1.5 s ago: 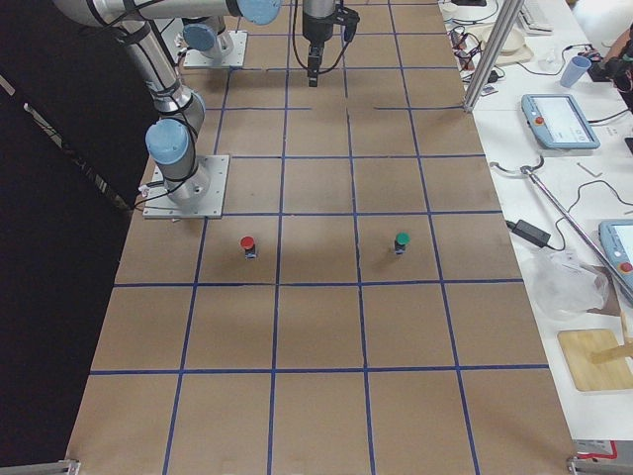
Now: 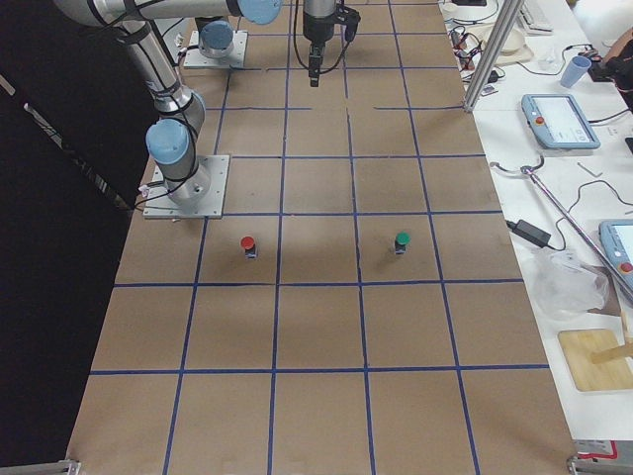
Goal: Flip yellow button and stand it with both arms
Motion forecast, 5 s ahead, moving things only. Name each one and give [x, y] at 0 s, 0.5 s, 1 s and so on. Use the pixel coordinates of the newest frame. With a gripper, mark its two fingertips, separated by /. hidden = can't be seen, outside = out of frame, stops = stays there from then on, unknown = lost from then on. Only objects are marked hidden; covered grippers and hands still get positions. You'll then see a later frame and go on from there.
robot's left gripper: outside outside outside [325, 5]/[312, 11] [325, 6]/[311, 12] [324, 7]/[311, 13] [321, 9]/[315, 12] [333, 1]/[327, 4] outside outside outside
robot's right gripper: [318, 65]/[314, 86] [317, 66]/[313, 86] [316, 67]/[312, 86] [314, 66]/[309, 85] [312, 65]/[308, 85] [311, 65]/[306, 85] [312, 65]/[307, 85] [313, 66]/[308, 86] [320, 55]/[303, 76] [341, 32]/[314, 47] [363, 12]/[332, 19]

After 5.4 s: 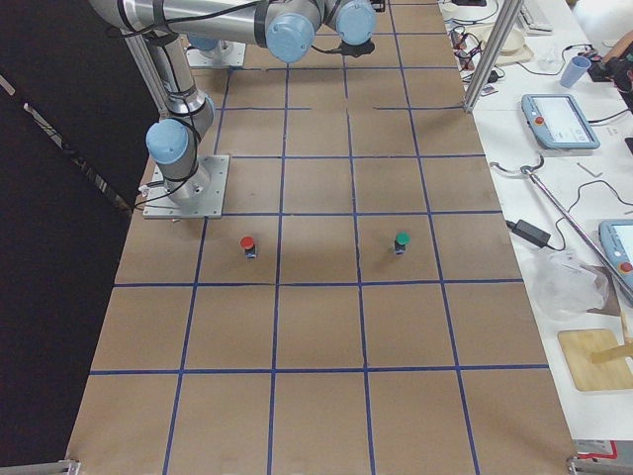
robot's right gripper: [371, 2]/[339, 4] outside outside outside outside outside outside outside outside outside [355, 39]/[342, 44]

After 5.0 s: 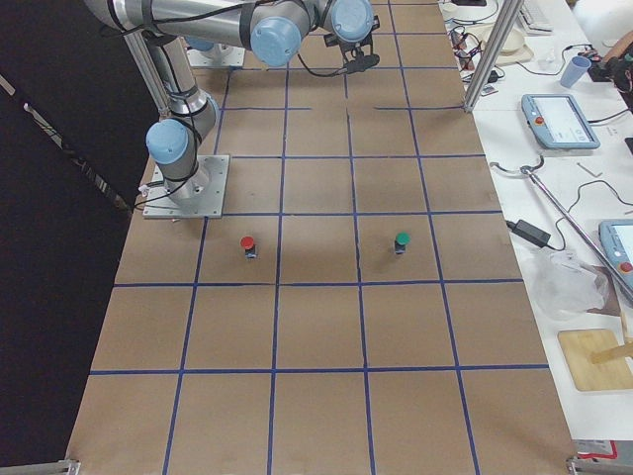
yellow push button: hidden hidden [326, 164] [327, 181] [327, 205] [326, 218] [326, 231] [325, 236] stops
robot's right gripper: [357, 35]/[343, 40] [330, 81]/[323, 92] [324, 127]/[327, 139] [323, 176]/[333, 185] [324, 203]/[337, 208] [321, 221]/[334, 225] [320, 228]/[332, 231] [315, 232]/[328, 235] [314, 232]/[327, 236] [315, 233]/[328, 236] [311, 231]/[333, 237]

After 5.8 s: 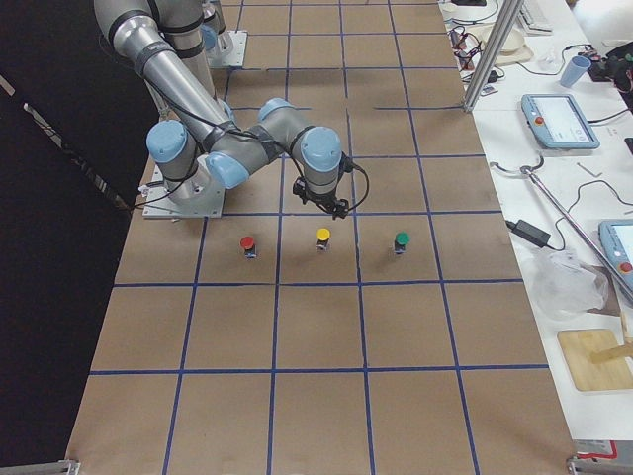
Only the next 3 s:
robot's right gripper: [307, 202]/[334, 216] [318, 151]/[332, 175] [309, 98]/[305, 121] [308, 72]/[299, 94] [312, 67]/[306, 87] [309, 64]/[303, 84] [308, 63]/[302, 83]

